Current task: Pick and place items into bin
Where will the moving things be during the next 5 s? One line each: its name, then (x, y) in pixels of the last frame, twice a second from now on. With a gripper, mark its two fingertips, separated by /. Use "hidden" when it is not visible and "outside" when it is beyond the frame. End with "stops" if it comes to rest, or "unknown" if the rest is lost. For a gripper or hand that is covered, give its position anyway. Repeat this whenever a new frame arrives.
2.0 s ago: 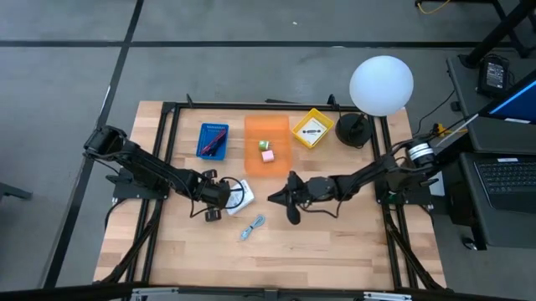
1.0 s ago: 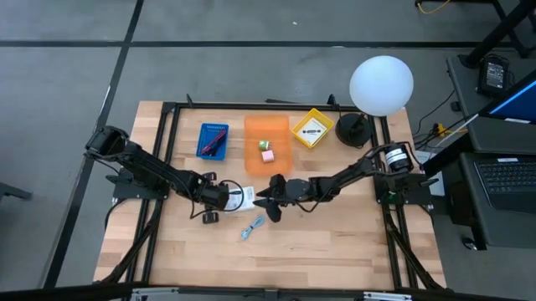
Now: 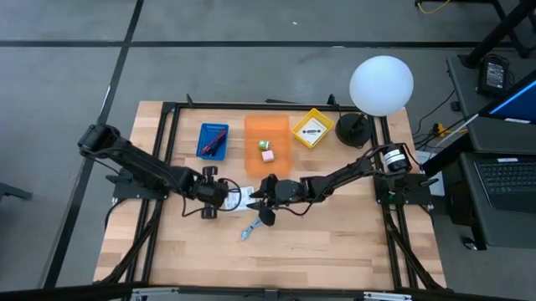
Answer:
robot's right gripper: (248, 205)/(250, 197) (248, 205)/(250, 197) (248, 205)/(250, 197) (252, 208)/(255, 201) (255, 207)/(259, 201) (253, 206)/(258, 201) (248, 208)/(252, 203) (244, 210)/(248, 204) (254, 205)/(259, 199) (257, 209)/(262, 204) (253, 206)/(258, 201)

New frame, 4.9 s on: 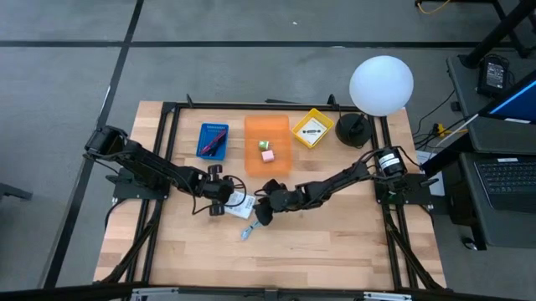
robot's left gripper: (226, 193)/(226, 193) (226, 193)/(226, 193) (226, 193)/(226, 193) (229, 193)/(229, 193) (230, 192)/(230, 192) (231, 188)/(231, 188) (228, 186)/(228, 186) (218, 208)/(218, 208) (220, 219)/(220, 219) (238, 216)/(238, 216) (233, 205)/(233, 205)
robot's right gripper: (253, 207)/(258, 202) (252, 203)/(257, 198) (247, 207)/(251, 202) (247, 212)/(249, 209) (246, 208)/(248, 205) (246, 204)/(248, 202) (244, 212)/(244, 208) (247, 208)/(247, 203) (251, 211)/(251, 205) stops

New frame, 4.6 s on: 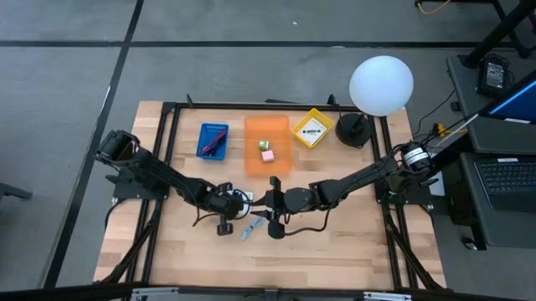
white flat box with label: (238, 203) (237, 202) (237, 200) (237, 200) (238, 201) (238, 201) (238, 201) (238, 201) (240, 200) (246, 199) (248, 199)
robot's left gripper: (238, 213)/(238, 213) (231, 203)/(231, 203) (221, 194)/(221, 194) (224, 190)/(224, 190) (224, 191)/(224, 191) (224, 190)/(224, 190) (225, 191)/(225, 191) (226, 190)/(226, 190) (226, 191)/(226, 191) (233, 193)/(233, 193) (232, 191)/(232, 191)

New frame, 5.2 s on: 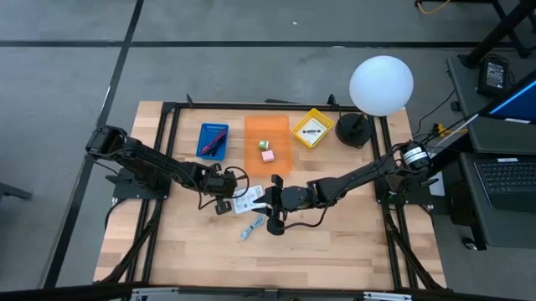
robot's right gripper: (253, 209)/(254, 203) (253, 209)/(254, 203) (254, 209)/(254, 203) (254, 209)/(254, 203) (254, 209)/(254, 203) (254, 209)/(254, 203) (254, 209)/(255, 203) (254, 209)/(255, 203) (254, 209)/(255, 204) (265, 201)/(267, 196) (277, 201)/(281, 196)

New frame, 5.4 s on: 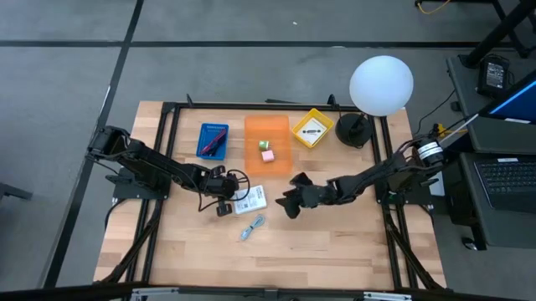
white flat box with label: (250, 200) (250, 200) (250, 200) (250, 200) (250, 200) (249, 201) (249, 201) (262, 194) (279, 177) (289, 159) (299, 141)
robot's left gripper: (233, 194)/(233, 195) (234, 195)/(234, 195) (234, 195)/(234, 195) (234, 195)/(234, 195) (236, 194)/(236, 194) (236, 195)/(236, 195) (234, 200)/(234, 200) (234, 194)/(234, 194) (234, 194)/(234, 194) (239, 173)/(239, 173) (239, 158)/(239, 158)
robot's right gripper: (277, 201)/(283, 195) (267, 205)/(273, 199) (264, 205)/(271, 201) (260, 205)/(267, 201) (255, 207)/(262, 203) (255, 206)/(257, 204) (256, 205)/(256, 205) (266, 203)/(266, 202) (287, 184)/(287, 183) (288, 167)/(289, 166) (300, 147)/(300, 147)

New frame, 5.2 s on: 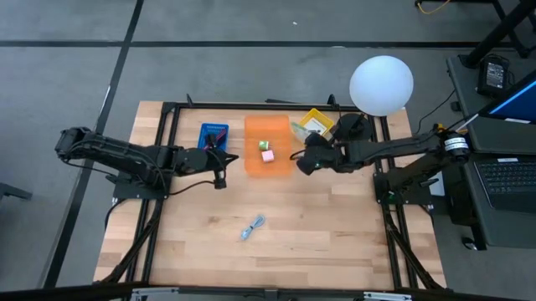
white flat box with label: (303, 134) (309, 131) (313, 130) (314, 129) (315, 128) hidden hidden hidden hidden hidden (313, 129)
robot's left gripper: (238, 157)/(238, 157) (238, 157)/(239, 157) (238, 157)/(239, 157) (238, 157)/(239, 157) (238, 157)/(238, 157) (238, 157)/(238, 157) (238, 157)/(238, 157) (238, 157)/(238, 157) (239, 161)/(239, 161) (238, 163)/(238, 163) (239, 174)/(239, 174)
robot's right gripper: (308, 143)/(308, 142) (321, 132)/(322, 132) (326, 128)/(326, 127) (323, 128)/(323, 127) (325, 126)/(325, 126) (325, 127)/(328, 123) (322, 133)/(326, 127) (315, 135)/(320, 128) (314, 132)/(318, 126) (294, 146)/(295, 142) (286, 174)/(286, 174)

